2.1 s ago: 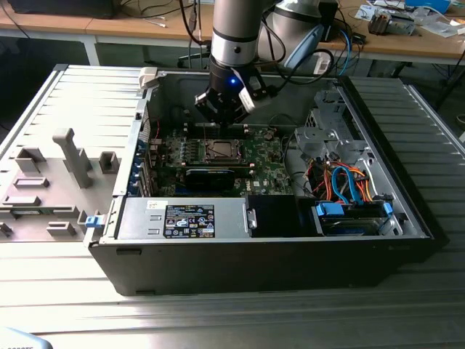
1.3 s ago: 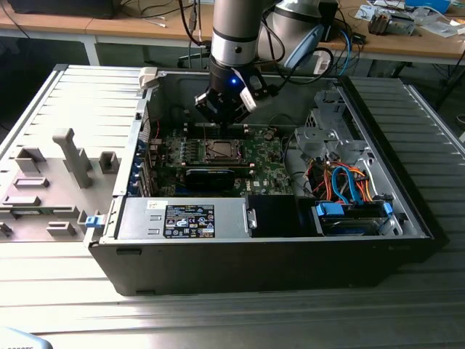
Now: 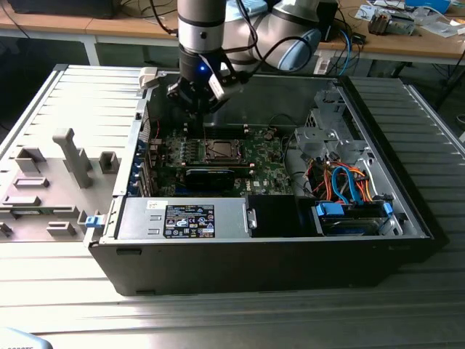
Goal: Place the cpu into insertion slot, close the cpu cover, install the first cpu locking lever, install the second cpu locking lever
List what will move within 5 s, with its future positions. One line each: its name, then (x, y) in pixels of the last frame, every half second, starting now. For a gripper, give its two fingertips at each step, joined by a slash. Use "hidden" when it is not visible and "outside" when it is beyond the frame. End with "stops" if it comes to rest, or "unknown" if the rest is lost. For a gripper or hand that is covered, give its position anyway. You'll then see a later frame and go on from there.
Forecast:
first metal CPU locking lever: (205, 131) (205, 131) (205, 131) (205, 131) (206, 130) (211, 131) (219, 132) stops
gripper: (200, 128)/(200, 128) (199, 125)/(199, 125) (199, 122)/(199, 122) (199, 120)/(199, 120) (201, 120)/(201, 120) (205, 120)/(204, 120) stops

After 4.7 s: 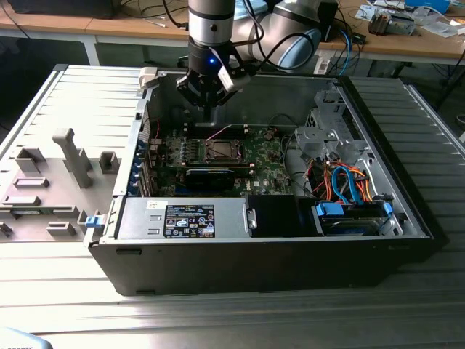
gripper: (207, 120)/(207, 120) (207, 120)/(207, 120) (208, 121)/(208, 121) (208, 121)/(208, 121) (208, 121)/(208, 121) (208, 122)/(208, 122) (209, 122)/(209, 122) (210, 124)/(209, 124) (213, 125)/(212, 125) (213, 126)/(213, 126) (213, 129)/(213, 129)

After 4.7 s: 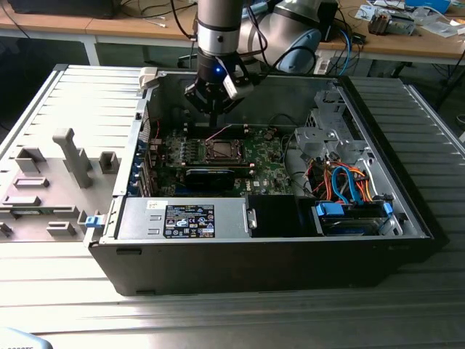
gripper: (213, 127)/(213, 127) (212, 129)/(212, 129) (212, 131)/(212, 131) (212, 134)/(212, 134) (212, 136)/(212, 136) (216, 136)/(215, 136) (219, 137)/(218, 137) (222, 138)/(221, 138) (224, 138)/(224, 138) (227, 138)/(227, 138) (229, 139)/(228, 139)

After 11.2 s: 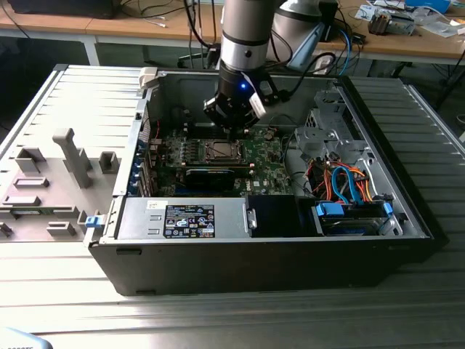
gripper: (232, 142)/(232, 142) (232, 144)/(232, 144) (232, 144)/(232, 144) (231, 150)/(231, 150) (230, 151)/(229, 151) (227, 152)/(227, 152) (223, 154)/(223, 154) (220, 155)/(220, 155) (217, 156)/(217, 156) (214, 157)/(213, 157) (209, 159)/(209, 159)

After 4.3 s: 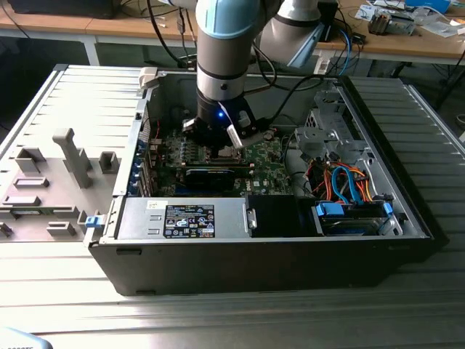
gripper: (215, 157)/(215, 157) (211, 158)/(211, 158) (207, 161)/(206, 161) (203, 162)/(203, 162) (203, 163)/(203, 163) (203, 162)/(202, 162) (203, 161)/(202, 161) (203, 161)/(202, 161) (206, 158)/(206, 158) (214, 157)/(214, 157) (218, 156)/(217, 156)

